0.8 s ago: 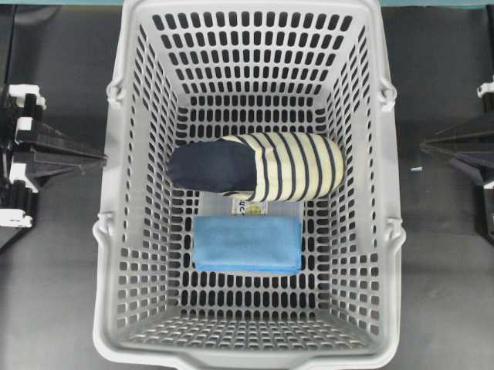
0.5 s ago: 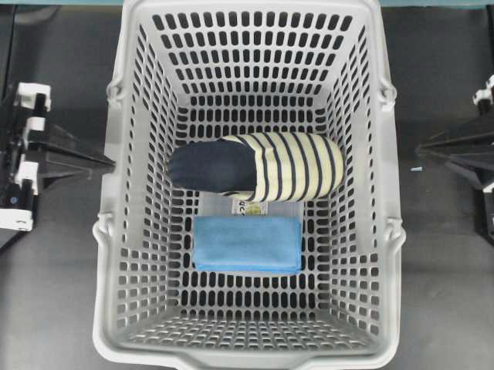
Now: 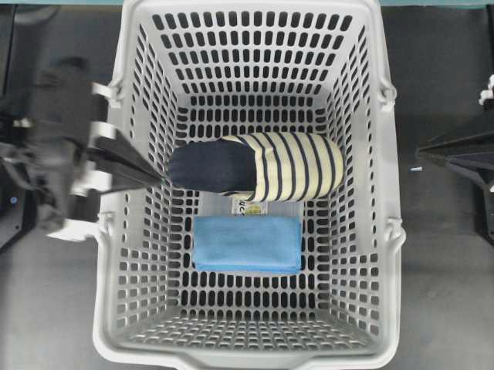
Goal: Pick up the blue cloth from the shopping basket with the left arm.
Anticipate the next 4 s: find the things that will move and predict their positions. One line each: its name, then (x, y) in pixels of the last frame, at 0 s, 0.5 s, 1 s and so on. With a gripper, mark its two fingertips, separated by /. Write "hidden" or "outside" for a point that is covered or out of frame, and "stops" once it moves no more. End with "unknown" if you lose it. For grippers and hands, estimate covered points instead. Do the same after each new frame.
blue cloth: (247, 244) (247, 244) (247, 244) (246, 244) (245, 242) (243, 238) (241, 229) (240, 221) (239, 218)
robot's left gripper: (183, 176)/(182, 182) (233, 186)/(232, 215) (276, 205)/(273, 262) (271, 220)/(268, 272) (264, 230)/(262, 262) (275, 232)/(274, 246) (271, 211)/(270, 228) stops
robot's right gripper: (442, 151)/(440, 140) (450, 172)/(443, 103) stops

